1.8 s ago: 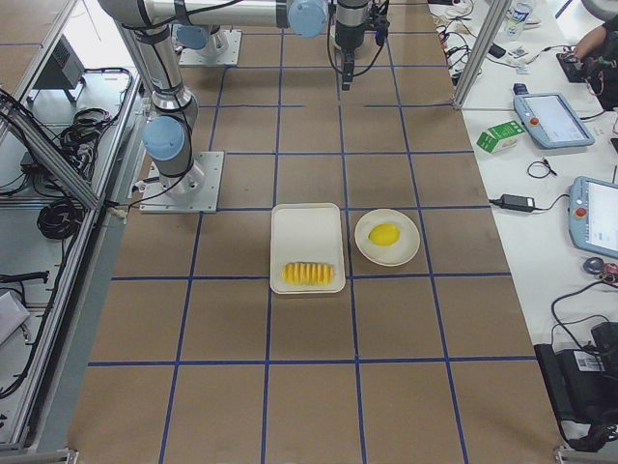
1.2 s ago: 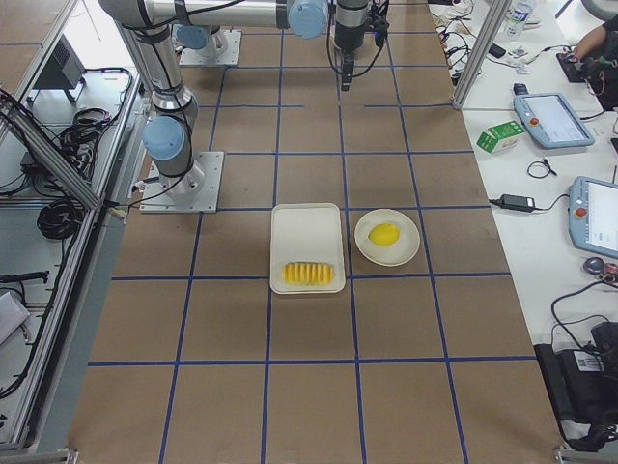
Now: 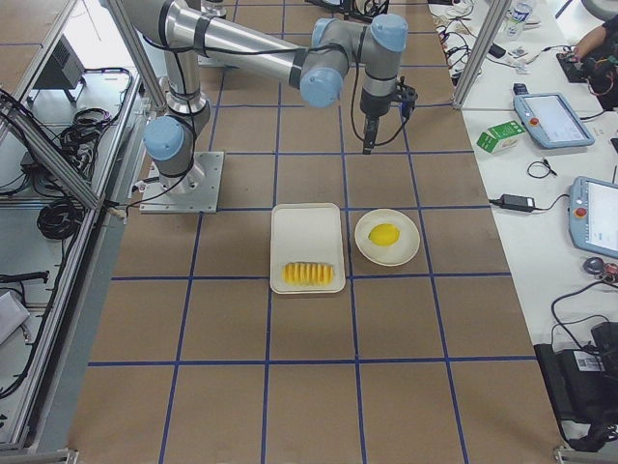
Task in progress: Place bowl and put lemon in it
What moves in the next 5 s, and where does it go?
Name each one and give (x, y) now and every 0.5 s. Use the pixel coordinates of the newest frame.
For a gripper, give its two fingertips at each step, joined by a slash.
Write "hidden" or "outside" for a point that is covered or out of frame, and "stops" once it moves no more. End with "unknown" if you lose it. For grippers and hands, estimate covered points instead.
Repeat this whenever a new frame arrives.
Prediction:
yellow lemon: (384, 234) (384, 234) (384, 234) (384, 234) (384, 234) (384, 233) (384, 221) (383, 187) (378, 143) (366, 115) (354, 86)
white bowl: hidden hidden hidden (354, 34) (349, 55) (344, 77) (341, 91) (339, 95) hidden hidden (339, 95)
robot's left gripper: (346, 7)/(347, 18) (343, 20)/(343, 29) (345, 28)/(345, 28) (353, 24)/(353, 24) (356, 46)/(356, 46) (347, 69)/(347, 69) (337, 82)/(337, 82) (343, 70)/(346, 76) (350, 31)/(353, 40) outside outside
robot's right gripper: (369, 131)/(367, 152) (383, 180)/(385, 203) (382, 207)/(386, 232) (385, 218)/(389, 242) (383, 221)/(387, 245) (383, 226)/(385, 243) (384, 218)/(386, 234) (383, 182)/(384, 199) (378, 125)/(379, 140) (362, 83)/(361, 96) (350, 67)/(348, 80)

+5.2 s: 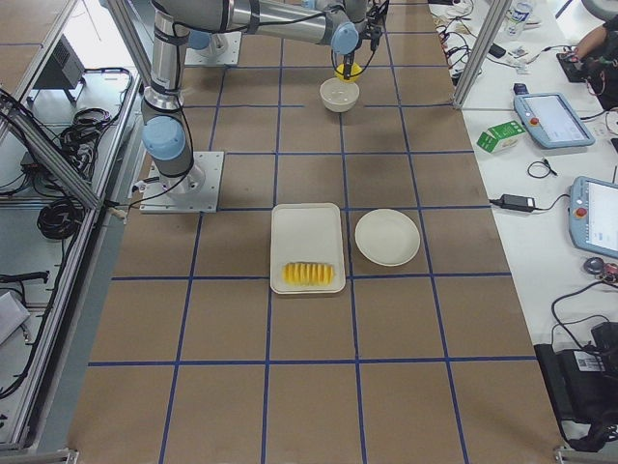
yellow lemon: (349, 72) (344, 81) (341, 87) (342, 91) (342, 93) stops
robot's right gripper: (348, 66)/(346, 78) (343, 74)/(341, 85) (341, 82)/(339, 93) (343, 86)/(341, 97) (342, 88)/(340, 100) (342, 89)/(340, 101) (343, 85)/(340, 101) (351, 76)/(347, 93) (360, 85)/(356, 104) (355, 89)/(348, 108) (342, 74)/(337, 93)

